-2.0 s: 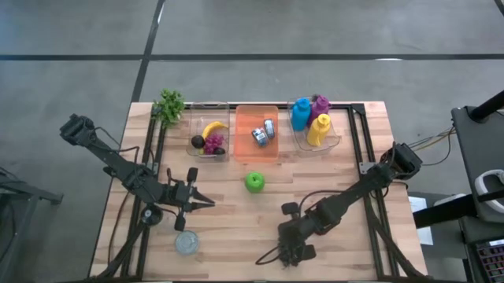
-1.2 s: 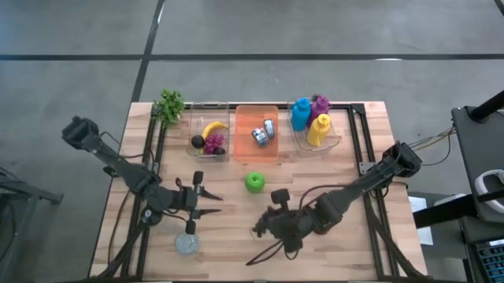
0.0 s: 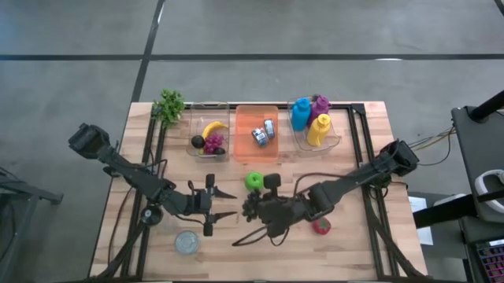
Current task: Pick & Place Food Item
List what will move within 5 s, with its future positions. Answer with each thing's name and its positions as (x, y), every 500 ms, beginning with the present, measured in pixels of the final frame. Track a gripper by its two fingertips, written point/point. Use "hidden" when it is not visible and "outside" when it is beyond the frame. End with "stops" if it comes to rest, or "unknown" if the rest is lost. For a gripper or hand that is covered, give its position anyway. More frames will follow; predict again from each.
black grape bunch: (252, 207) (249, 207) (246, 208) (246, 208) (248, 204) (246, 197) (243, 189) (241, 182) (219, 152) (209, 133) (207, 127)
robot's left gripper: (237, 199)/(237, 213) (237, 199)/(237, 213) (238, 197)/(238, 211) (246, 200)/(247, 214) (247, 203)/(248, 206) (248, 203)/(248, 204) (248, 203)/(248, 203) (243, 186)/(243, 187) (217, 150)/(217, 150) (202, 131)/(202, 131) (201, 126)/(202, 126)
robot's right gripper: (254, 202)/(254, 202) (249, 202)/(249, 202) (247, 203)/(247, 203) (247, 203)/(247, 203) (247, 203)/(247, 203) (247, 205)/(246, 201) (247, 209)/(246, 198) (253, 219)/(250, 206) stops

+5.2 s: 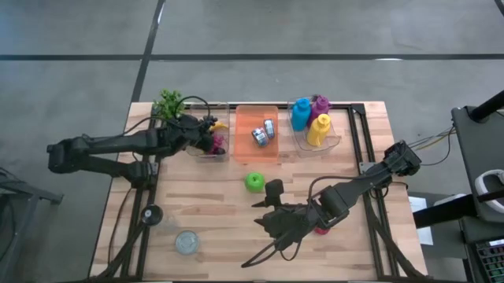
robot's left gripper: (202, 127)/(202, 127) (202, 127)/(202, 127) (202, 127)/(204, 128) (198, 124)/(205, 128) (197, 124)/(207, 129) (196, 124)/(207, 129) (200, 125)/(211, 132) (211, 144)/(217, 156) (211, 177)/(214, 192) (216, 185)/(217, 202) (197, 190)/(199, 208)
robot's right gripper: (255, 219)/(253, 206) (255, 219)/(253, 206) (255, 219)/(253, 206) (255, 220)/(253, 206) (255, 220)/(253, 206) (255, 220)/(253, 206) (256, 220)/(253, 206) (261, 217)/(260, 204) (263, 215)/(262, 203) stops

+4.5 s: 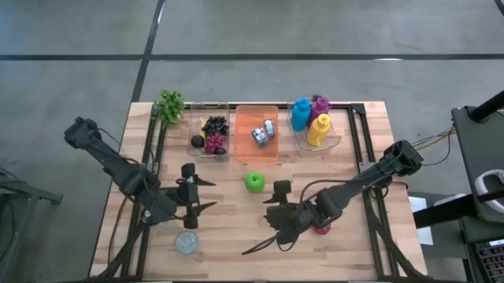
robot's left gripper: (216, 185)/(217, 202) (197, 190)/(199, 208) (177, 206)/(178, 222) (167, 207)/(168, 222) (166, 204)/(167, 219) (155, 212)/(156, 229) (160, 207)/(159, 226) (157, 208)/(156, 225) (157, 209)/(156, 225) (156, 209)/(154, 225) (152, 204)/(150, 222)

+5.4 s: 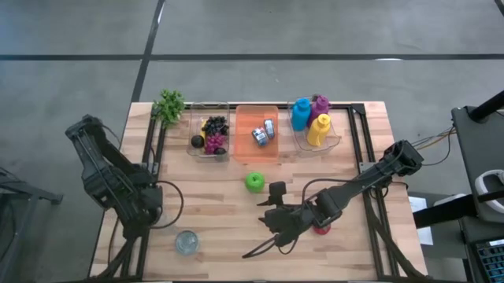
clear bottle with black cap: (157, 219) (157, 219) (157, 219) (157, 219) (157, 219) (157, 218) (157, 217) (163, 215) (179, 207) (210, 202) (233, 202)
robot's left gripper: (149, 203)/(149, 219) (147, 205)/(146, 220) (148, 207)/(147, 221) (148, 210)/(147, 219) (148, 212)/(147, 218) (149, 211)/(149, 216) (147, 208)/(147, 213) (150, 206)/(150, 211) (164, 197)/(164, 202) (196, 193)/(196, 198) (229, 192)/(229, 197)
robot's right gripper: (259, 217)/(258, 205) (258, 218)/(257, 205) (257, 218)/(257, 205) (257, 218)/(257, 205) (257, 218)/(257, 205) (257, 218)/(257, 205) (257, 218)/(257, 205) (257, 218)/(257, 205) (264, 215)/(263, 202) (276, 216)/(275, 203) (295, 213)/(293, 199)

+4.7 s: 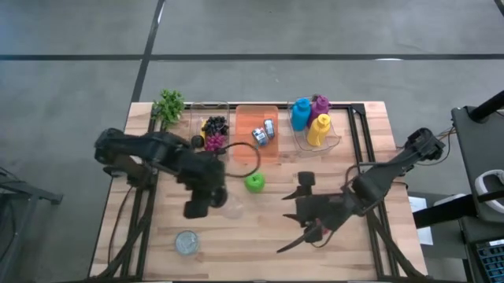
clear bottle with black cap: (225, 201) (239, 203) (247, 206) (248, 210) stops
robot's left gripper: (212, 192)/(212, 198) (233, 194)/(232, 199) (237, 197)/(237, 202) (239, 199)/(238, 205) (241, 197)/(240, 207) (233, 187)/(232, 199) (216, 179)/(214, 191) (212, 189)/(211, 194) stops
robot's right gripper: (284, 215)/(283, 201) (297, 212)/(296, 198) (295, 213)/(294, 199) (295, 213)/(294, 199) (295, 213)/(294, 199) (295, 213)/(294, 199) (295, 213)/(293, 199) (285, 216)/(284, 202) stops

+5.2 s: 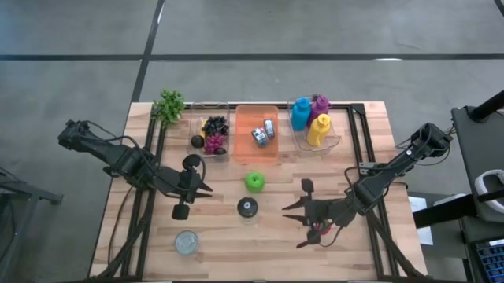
robot's right gripper: (283, 215)/(282, 211) (283, 220)/(282, 216) (283, 224)/(281, 212) (274, 224)/(272, 211) (268, 226)/(267, 213) (260, 227)/(260, 205) (256, 223)/(258, 200) (251, 221)/(253, 199) (250, 221)/(250, 198) (248, 222)/(248, 199) (244, 222)/(244, 200)

